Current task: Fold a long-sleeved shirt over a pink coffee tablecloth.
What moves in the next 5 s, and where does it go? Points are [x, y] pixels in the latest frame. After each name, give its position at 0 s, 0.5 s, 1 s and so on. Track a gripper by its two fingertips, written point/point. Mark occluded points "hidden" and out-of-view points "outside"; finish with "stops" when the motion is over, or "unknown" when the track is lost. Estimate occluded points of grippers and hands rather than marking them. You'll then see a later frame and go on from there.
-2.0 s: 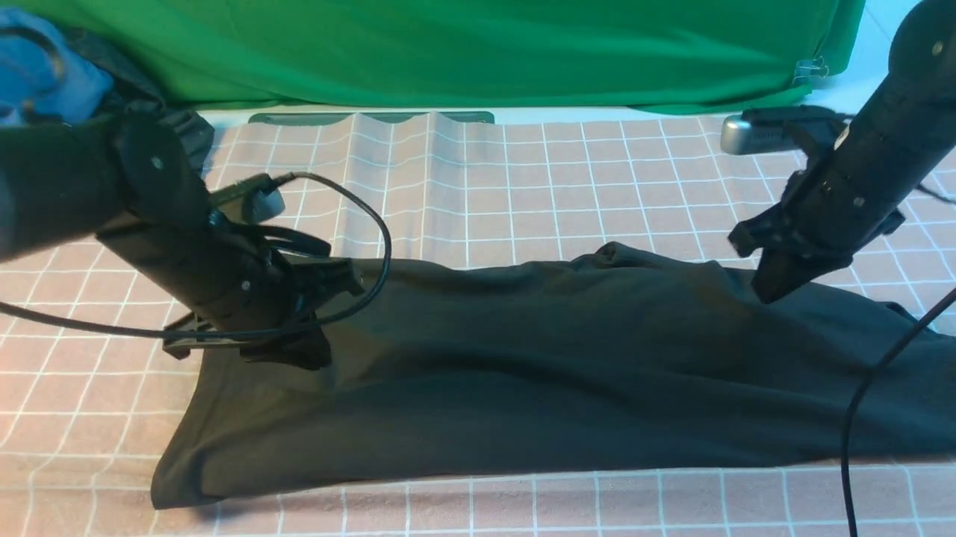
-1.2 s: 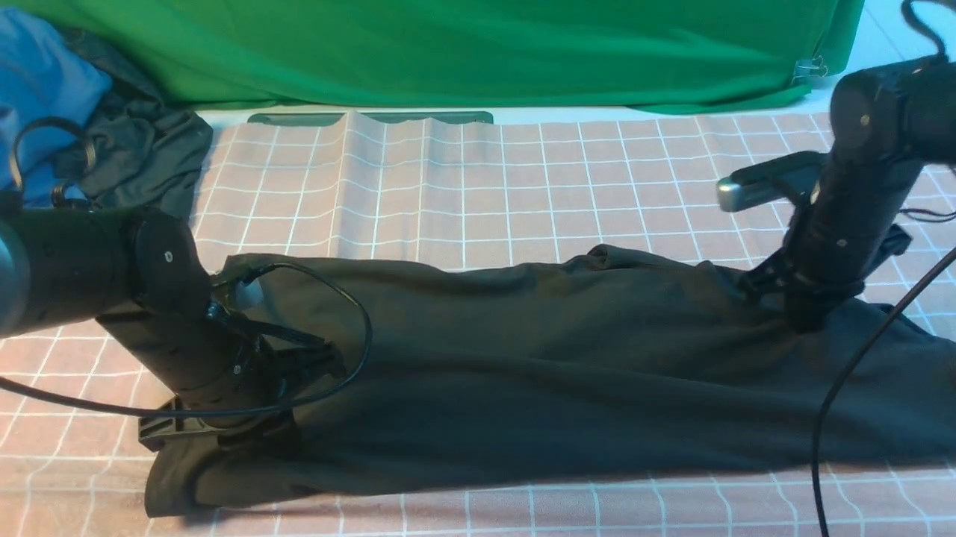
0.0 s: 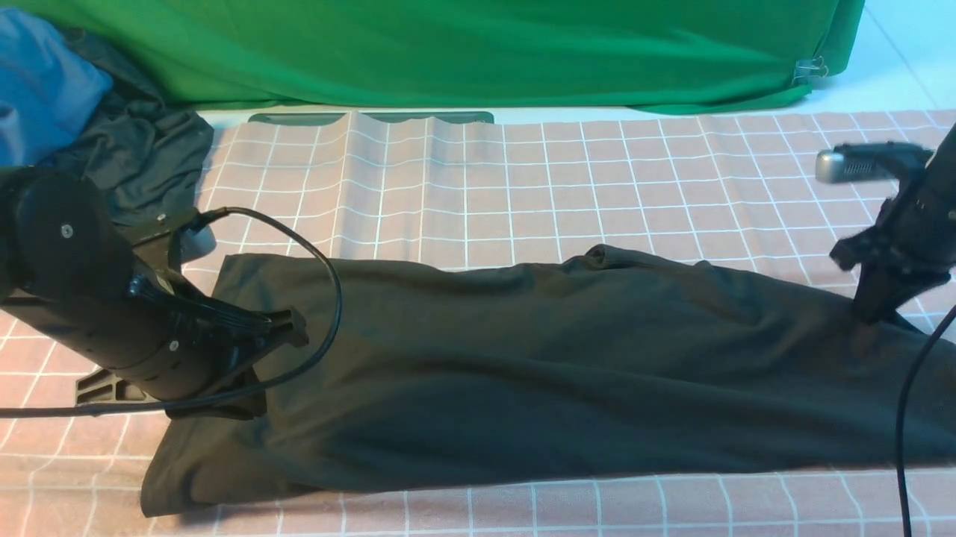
dark long-sleeved shirt: [556, 374] [556, 372] [556, 371] [556, 371] [556, 371] [574, 365] [581, 349] [520, 339] [455, 350] [438, 367] [436, 370]
robot's left gripper: [254, 403]/[256, 402] [254, 403]/[256, 403] [254, 403]/[256, 403] [239, 389]/[241, 389] [231, 378]/[233, 377] [230, 384]/[232, 384] [194, 347]/[196, 346] [201, 352]/[203, 351] [198, 352]/[200, 351] [160, 346]/[162, 346] [161, 347]/[163, 346]
robot's right gripper: [861, 318]/[865, 318] [883, 276]/[887, 275] [901, 286]/[950, 280] [938, 360]/outside [907, 377]/outside outside outside [658, 115]/[670, 117] [360, 213]/[373, 215] [280, 313]/[293, 313] [242, 300]/[301, 299]

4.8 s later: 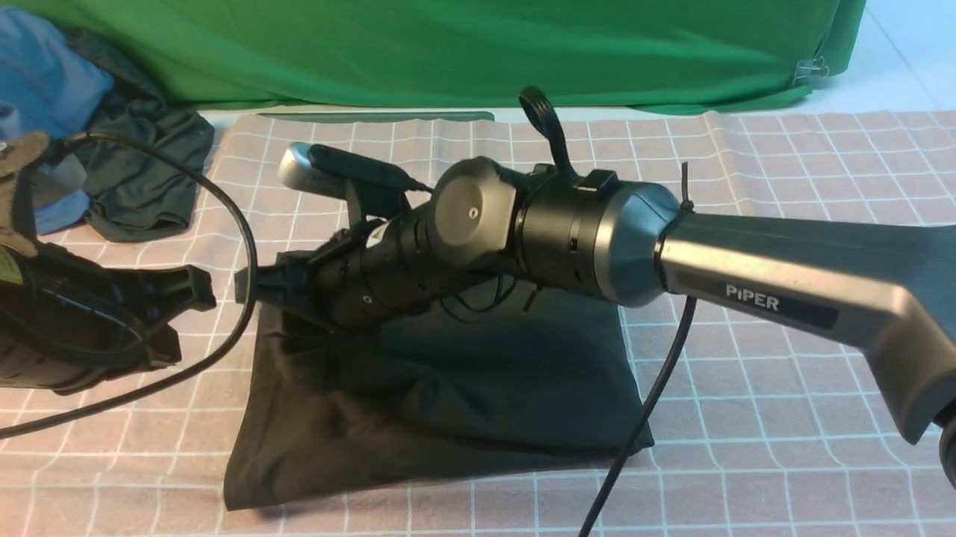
robot's left gripper: [160, 346]/[162, 346] [237, 326]/[239, 325] [398, 330]/[399, 329] [366, 449]/[368, 448] [356, 364]/[358, 363] [274, 453]/[276, 453] [308, 347]/[310, 346] [227, 396]/[229, 395] [309, 276]/[310, 275] [398, 271]/[417, 269] [372, 295]/[415, 297]
robot's right gripper: [260, 315]/[297, 319] [436, 218]/[444, 215] [632, 292]/[636, 290] [624, 317]/[628, 315] [617, 316]/[620, 314] [611, 317]/[614, 315] [609, 313]/[612, 312] [602, 301]/[606, 299] [580, 231]/[583, 229] stops

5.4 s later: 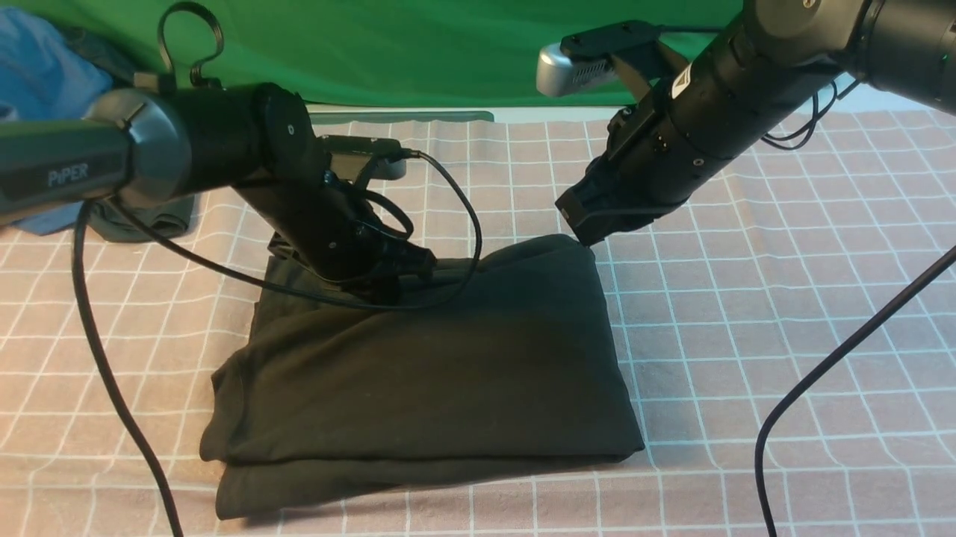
robot's left gripper: [392, 298]/[394, 298] [382, 256]/[383, 256] [377, 274]/[399, 283] [382, 299]/[392, 303] [362, 246]/[365, 247] [321, 237]/[334, 239] [348, 214]/[350, 213] [238, 221]/[240, 221] [132, 355]/[134, 355] [91, 392]/[92, 392] [58, 347]/[60, 347]
robot's right gripper: [580, 231]/[583, 229] [579, 227]/[582, 226] [577, 224]/[581, 222] [577, 223]/[581, 222] [576, 222]/[580, 220] [580, 236]/[583, 235] [614, 208]/[617, 206] outside outside outside outside

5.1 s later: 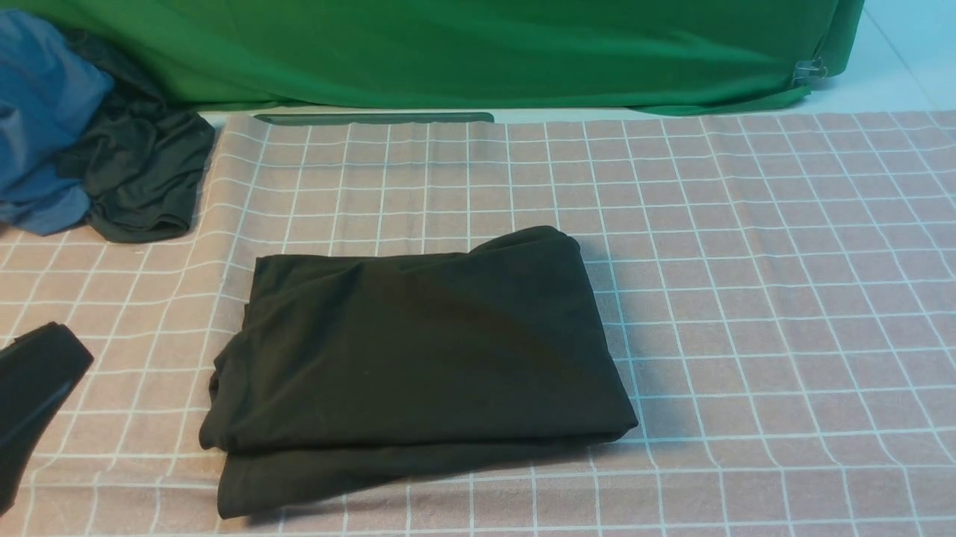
robot's left gripper: [58, 347]/[60, 347] [28, 347]/[30, 347] [52, 442]/[55, 442] [57, 458]/[59, 458] stops

